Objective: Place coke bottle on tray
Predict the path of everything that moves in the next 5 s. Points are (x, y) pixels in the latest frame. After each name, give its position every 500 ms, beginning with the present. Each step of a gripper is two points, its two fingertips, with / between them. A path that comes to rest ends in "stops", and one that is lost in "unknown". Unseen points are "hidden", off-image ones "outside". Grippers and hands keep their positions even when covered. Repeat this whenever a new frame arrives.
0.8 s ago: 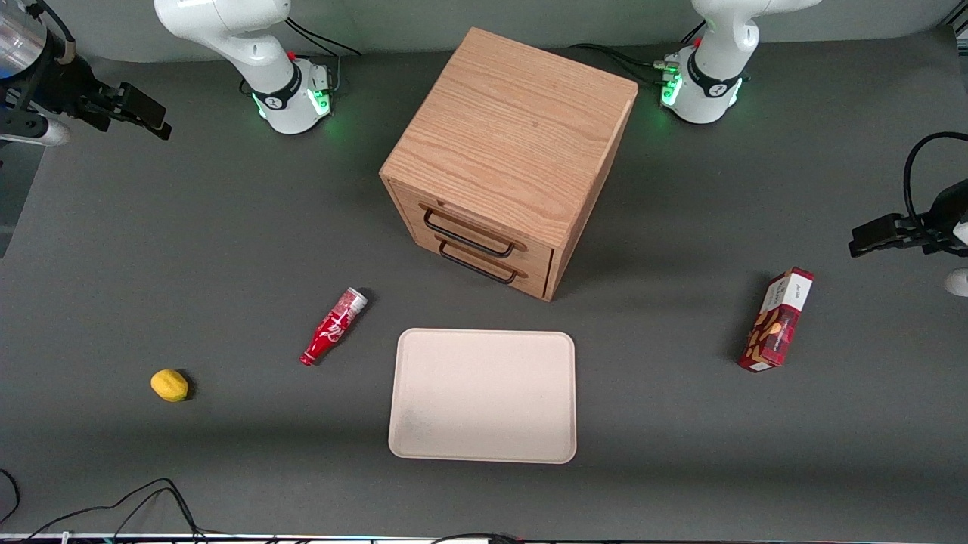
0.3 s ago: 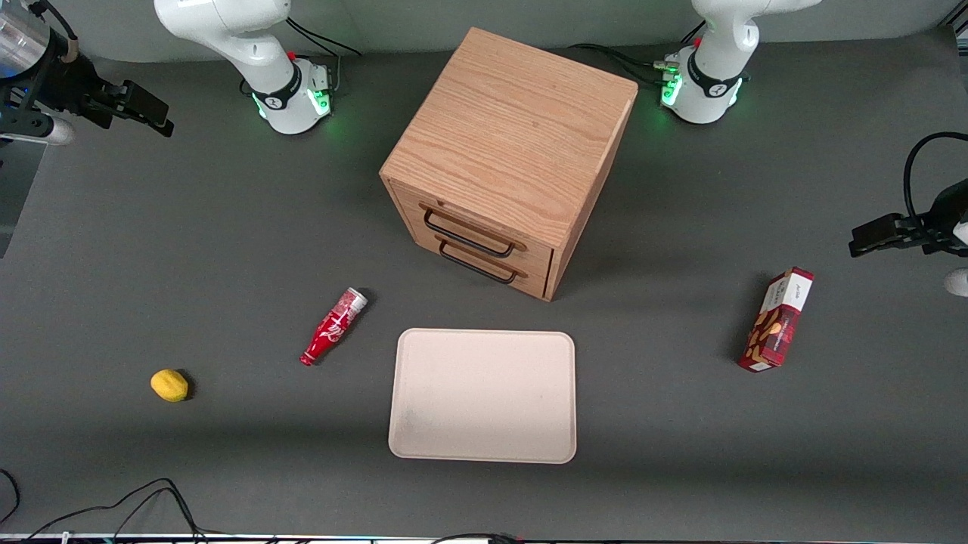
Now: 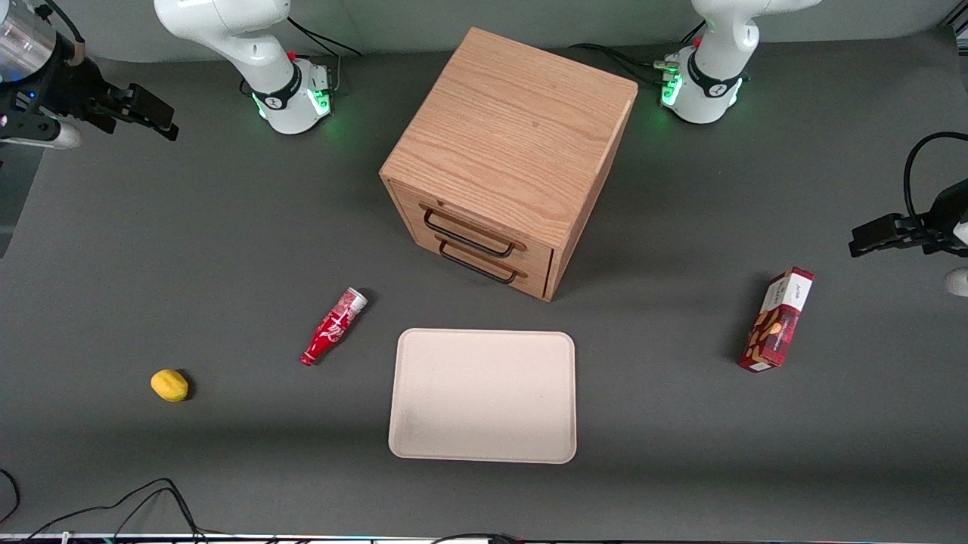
red coke bottle: (334, 325) (334, 325) (334, 325) (334, 325) (334, 325) (334, 325) (310, 320) (338, 333) (367, 354) (394, 375) (420, 394)
gripper: (119, 131)/(176, 137) (230, 229)/(275, 249) (297, 284)/(330, 309) (316, 299)/(344, 325) (327, 307)/(353, 332) (334, 313)/(350, 327) (307, 306)/(329, 317) (325, 318)/(352, 323) (387, 367)/(411, 371) (397, 381)/(419, 384) (387, 381)/(425, 387)

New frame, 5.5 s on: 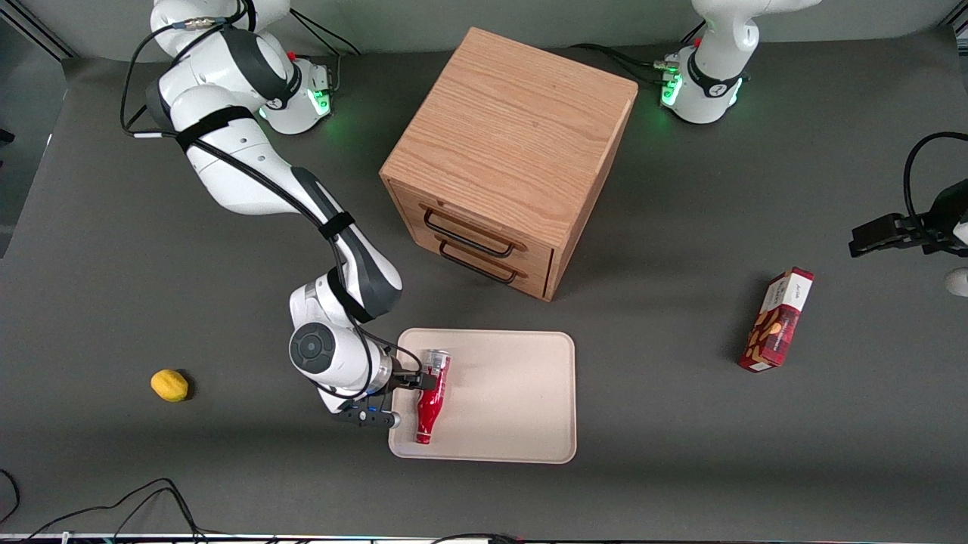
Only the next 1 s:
gripper: (389, 382)/(428, 387) (368, 379)/(409, 385) (263, 313)/(316, 322)

